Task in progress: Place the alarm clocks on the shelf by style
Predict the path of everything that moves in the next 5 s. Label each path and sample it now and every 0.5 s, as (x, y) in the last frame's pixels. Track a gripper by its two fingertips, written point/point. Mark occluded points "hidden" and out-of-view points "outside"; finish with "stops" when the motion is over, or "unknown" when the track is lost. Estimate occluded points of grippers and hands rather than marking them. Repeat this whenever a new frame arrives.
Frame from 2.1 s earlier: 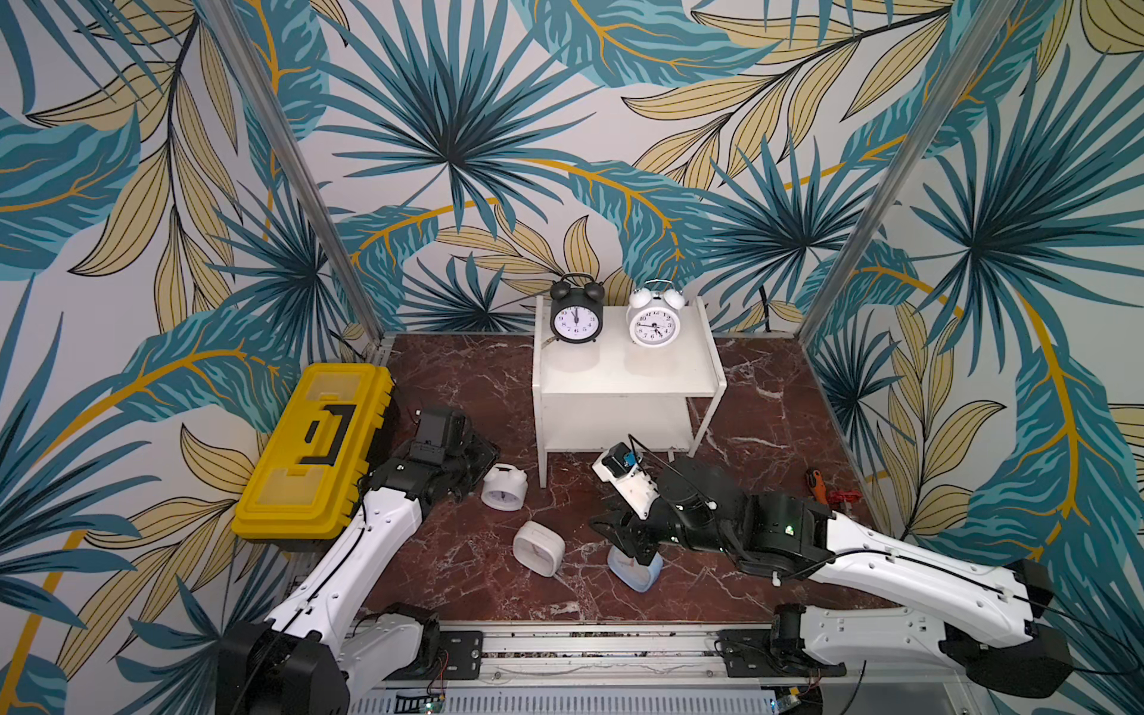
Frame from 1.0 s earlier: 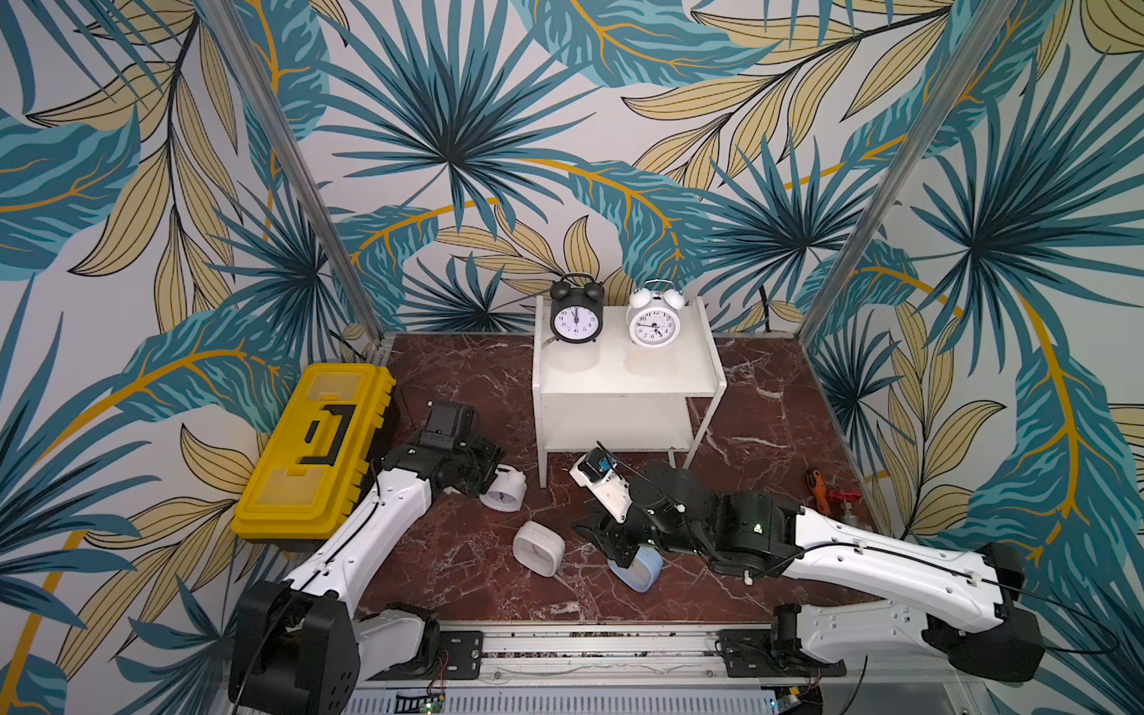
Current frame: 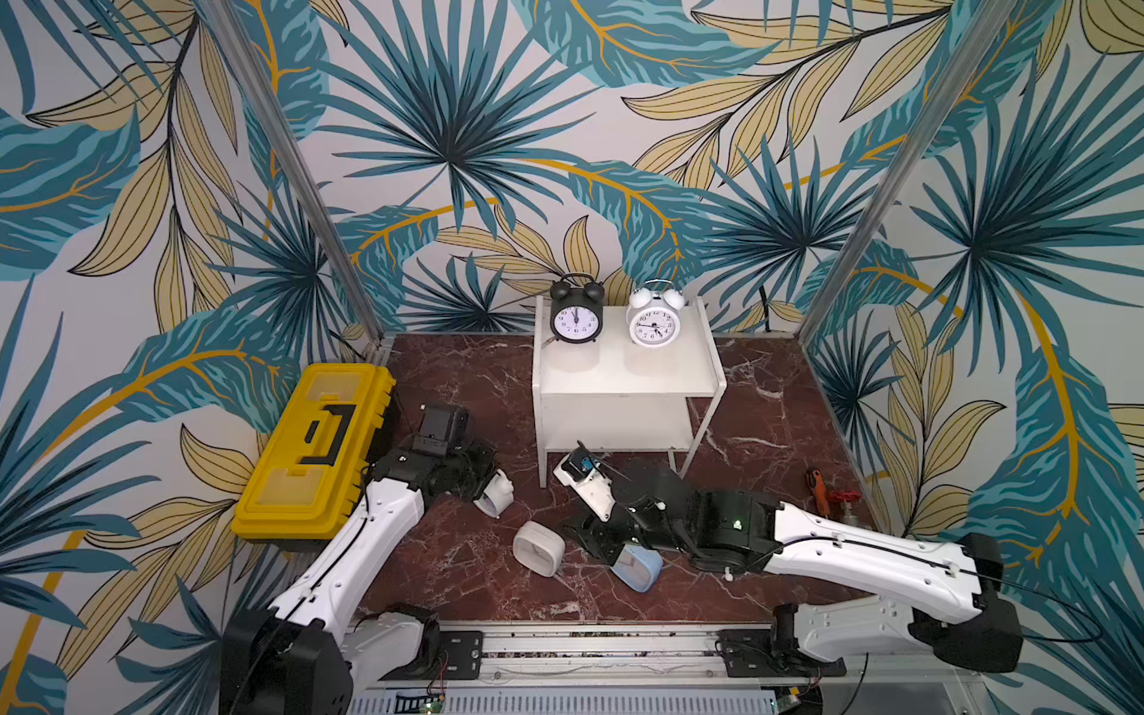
white twin-bell alarm clock: (493, 493) (481, 486) (482, 482) (483, 477) (492, 472) (597, 456) (619, 444) (612, 424) (599, 406) stops
robot's left gripper: (497, 467)/(498, 465) (478, 458)/(479, 455) (481, 458)/(482, 455) (487, 453)/(488, 447) (447, 452)/(466, 404) (464, 401)/(497, 376) (530, 416)/(564, 426) (558, 401)/(571, 428) (576, 396)/(573, 412) stops
robot's right gripper: (557, 526)/(571, 505) (485, 530)/(518, 481) (466, 506)/(501, 462) (468, 484)/(483, 466) (479, 484)/(495, 464) (583, 459)/(599, 443) (622, 438)/(634, 428) (614, 399)/(615, 396) (603, 390)/(597, 390) (601, 396)/(596, 396) (608, 392)/(604, 389)

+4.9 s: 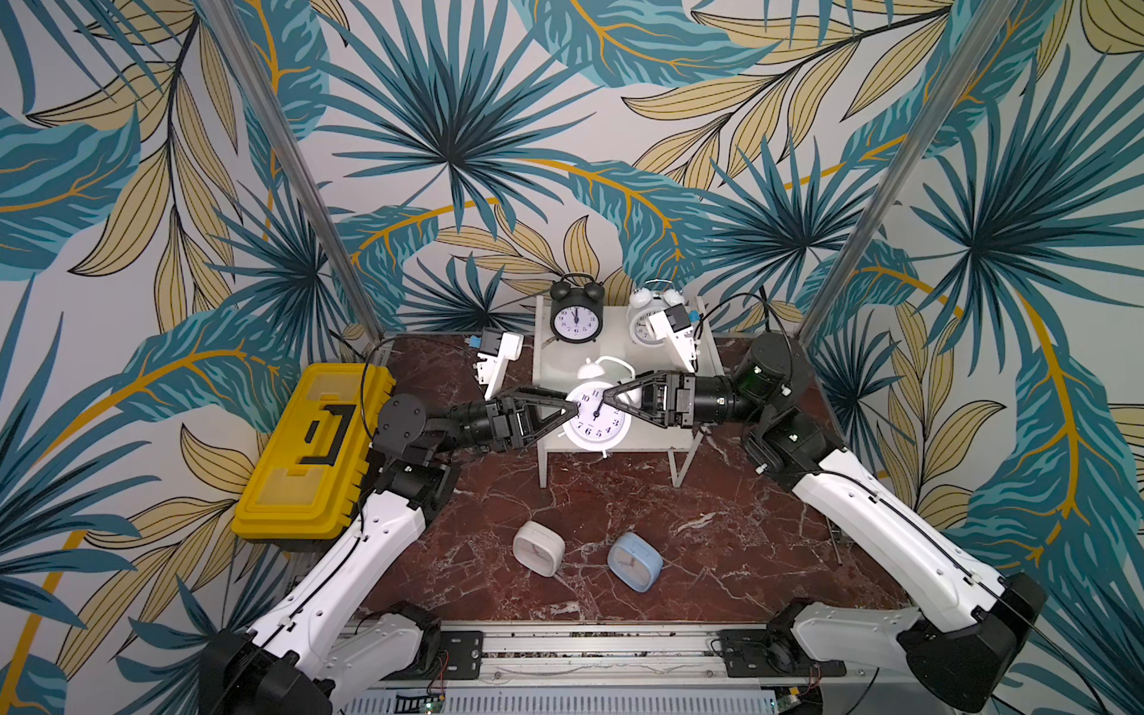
white twin-bell alarm clock: (597, 408) (588, 391) (584, 388) (582, 392) (576, 406) (578, 410) (579, 413) (579, 413) (576, 400) (576, 387) (576, 388)
robot's left gripper: (578, 401)/(576, 408) (568, 389)/(567, 395) (566, 385)/(565, 392) (565, 408)/(565, 426) (567, 418)/(568, 424) (567, 422)/(569, 429) (565, 417)/(568, 433) (562, 419)/(564, 427) (562, 407)/(562, 414) (560, 403)/(559, 417) (562, 402)/(561, 408)
robot's right gripper: (604, 396)/(599, 393) (597, 410)/(598, 407) (591, 401)/(592, 399) (596, 400)/(597, 394) (587, 418)/(588, 413) (594, 426)/(597, 416) (595, 426)/(597, 420) (595, 426)/(597, 418) (594, 417)/(596, 411) (593, 405)/(596, 400) (591, 406)/(593, 401)

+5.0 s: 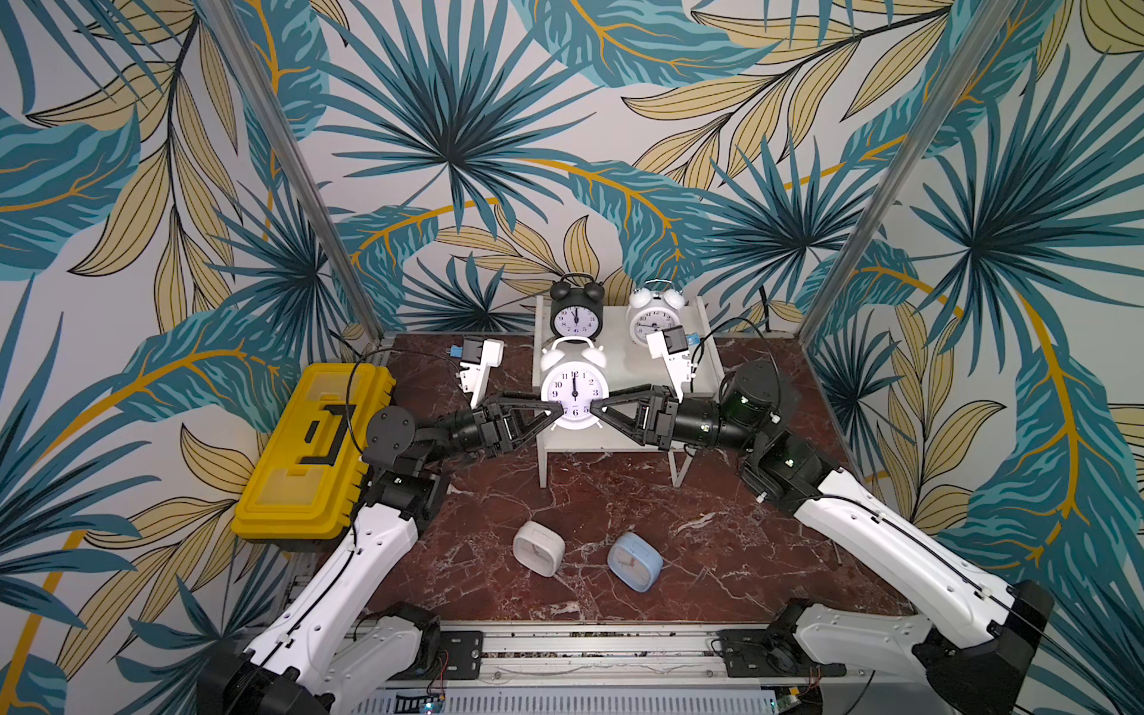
white twin-bell alarm clock: (576, 388) (578, 395) (579, 397) (579, 398) (578, 394) (577, 393) (577, 396) (590, 377) (578, 350) stops
robot's left gripper: (562, 402)/(561, 408) (565, 406)/(564, 415) (566, 408)/(564, 417) (566, 409)/(564, 418) (565, 406)/(563, 415) (563, 404)/(561, 413) (564, 406)/(561, 416) (533, 383)/(541, 398) (511, 384)/(525, 394) (512, 392)/(525, 398) (514, 393)/(526, 399)
robot's right gripper: (591, 406)/(593, 401) (594, 418)/(601, 403) (600, 431)/(606, 417) (598, 421)/(603, 410) (593, 417)/(596, 407) (598, 404)/(600, 395) (598, 404)/(601, 394) (609, 396)/(617, 382) (588, 359)/(600, 343) (583, 362)/(595, 345) (581, 372)/(599, 348)

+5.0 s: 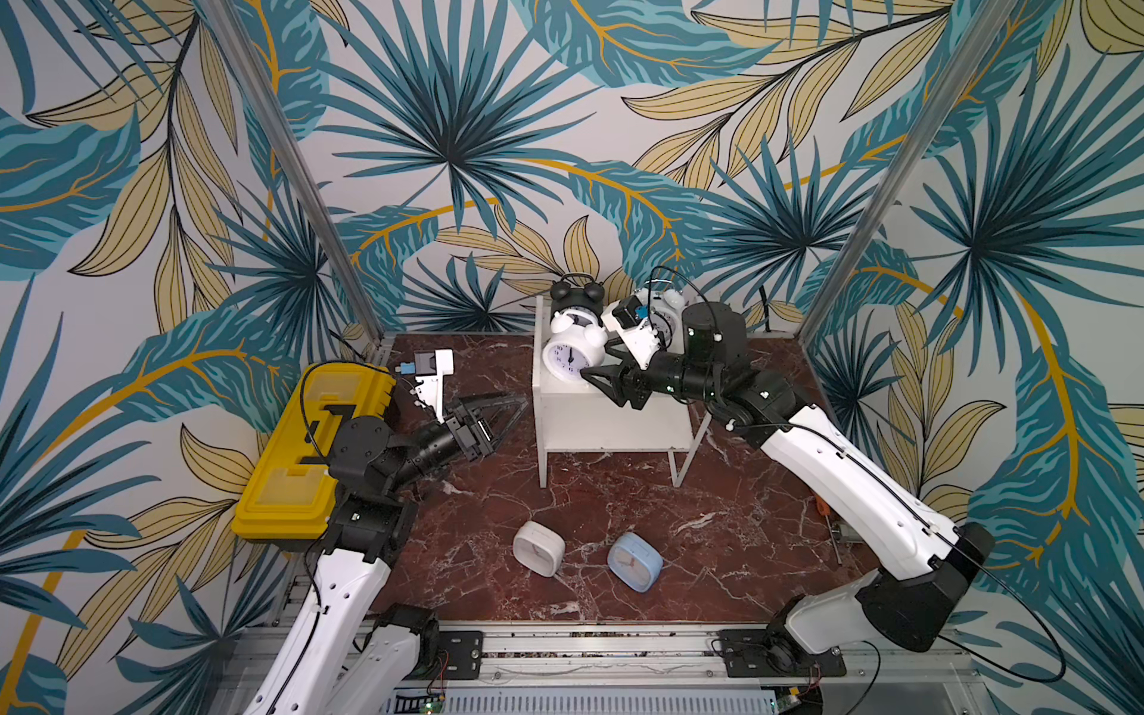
white square alarm clock: (538, 549) (538, 549) (538, 549) (538, 549) (538, 549) (538, 549) (538, 549) (538, 549) (545, 539) (554, 526) (579, 499)
robot's left gripper: (515, 393)/(526, 399) (520, 399)/(529, 406) (521, 400)/(530, 406) (511, 411)/(528, 410) (473, 438)/(501, 424) (456, 508)/(481, 481) (464, 521)/(488, 495) (475, 505)/(501, 482) (483, 492)/(509, 470) (494, 470)/(519, 454) (547, 465)/(557, 472)
robot's right gripper: (581, 372)/(600, 348) (587, 367)/(608, 344) (592, 362)/(611, 343) (622, 374)/(648, 353) (628, 513)/(653, 496) (570, 534)/(598, 514) (532, 543)/(557, 523) (536, 547)/(556, 532) (539, 550)/(554, 539) (559, 530)/(573, 517) (597, 496)/(602, 490)

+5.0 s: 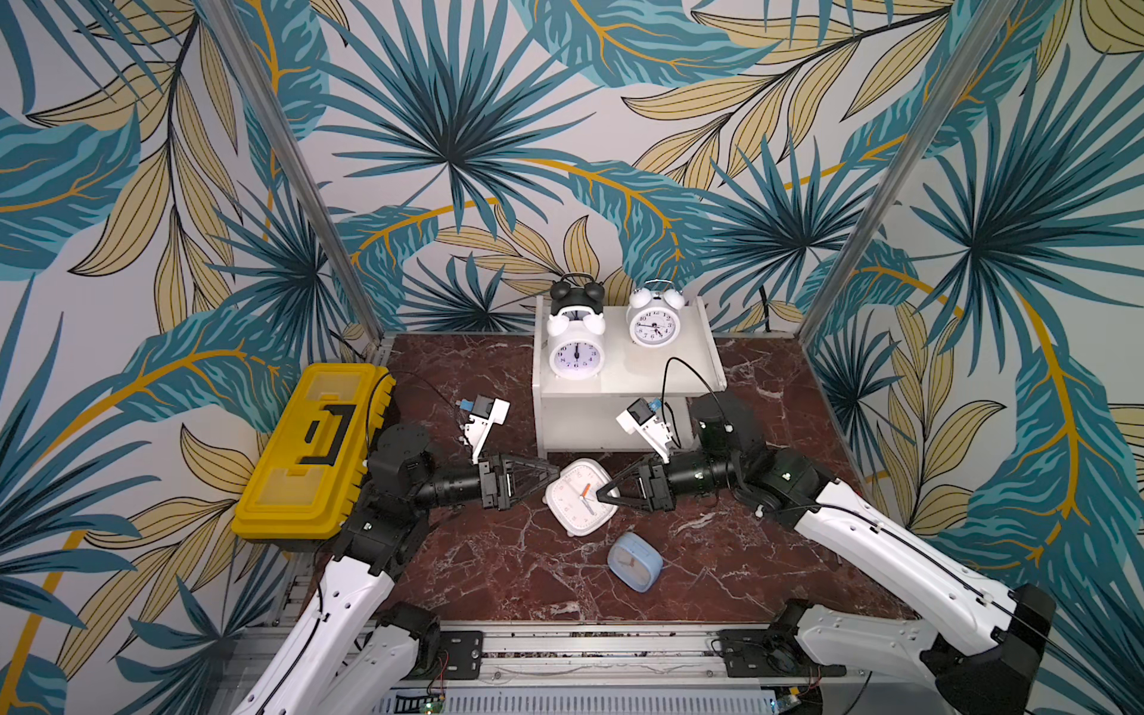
white square alarm clock: (581, 497) (576, 497) (575, 489) (575, 478) (574, 469) (577, 464) (581, 470) (586, 466) (581, 462) (579, 454) (579, 435)
robot's left gripper: (548, 465)/(557, 473) (562, 469)/(565, 475) (563, 472)/(564, 477) (558, 443)/(558, 446) (554, 437)/(554, 444) (551, 432)/(557, 439) (552, 433)/(561, 430) (553, 454)/(563, 460) (563, 456)/(563, 459) (561, 446)/(561, 450) (562, 434)/(561, 442)
robot's right gripper: (598, 496)/(603, 490) (594, 493)/(595, 488) (593, 491)/(595, 486) (581, 471)/(591, 464) (578, 460)/(583, 456) (585, 467)/(593, 461) (585, 478)/(594, 472) (595, 471)/(600, 465) (590, 467)/(592, 461) (592, 458)/(597, 450) (591, 450)/(595, 446)

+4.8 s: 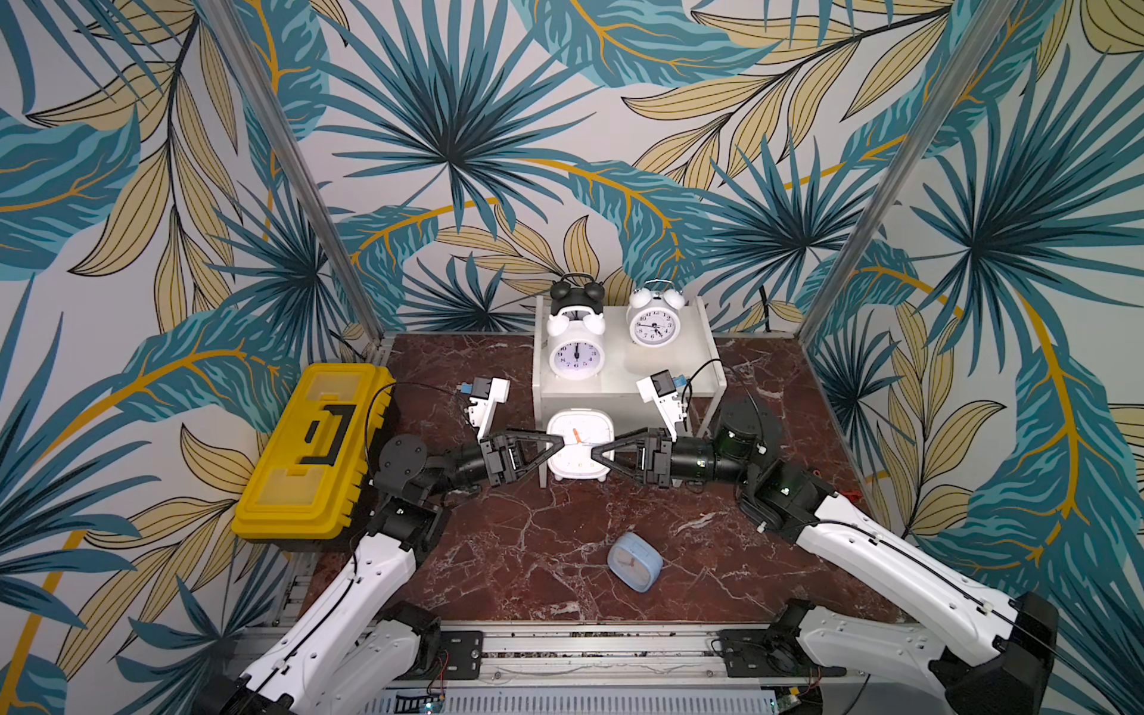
white square alarm clock: (579, 443) (578, 424) (577, 417) (577, 416) (577, 416) (587, 426) (585, 429) (579, 425) (575, 420) stops
robot's left gripper: (563, 439)/(562, 442) (560, 435)/(561, 443) (558, 432)/(558, 436) (556, 430)/(556, 434) (557, 431)/(556, 435) (548, 425)/(551, 431) (516, 435)/(533, 432) (500, 436)/(519, 429) stops
robot's right gripper: (592, 453)/(595, 448) (593, 434)/(598, 430) (588, 427)/(592, 422) (599, 430)/(607, 423) (594, 432)/(599, 426) (594, 444)/(602, 437) (595, 448)/(611, 438) (583, 437)/(600, 429) (575, 433)/(593, 425) (571, 437)/(593, 427) (576, 432)/(603, 423)

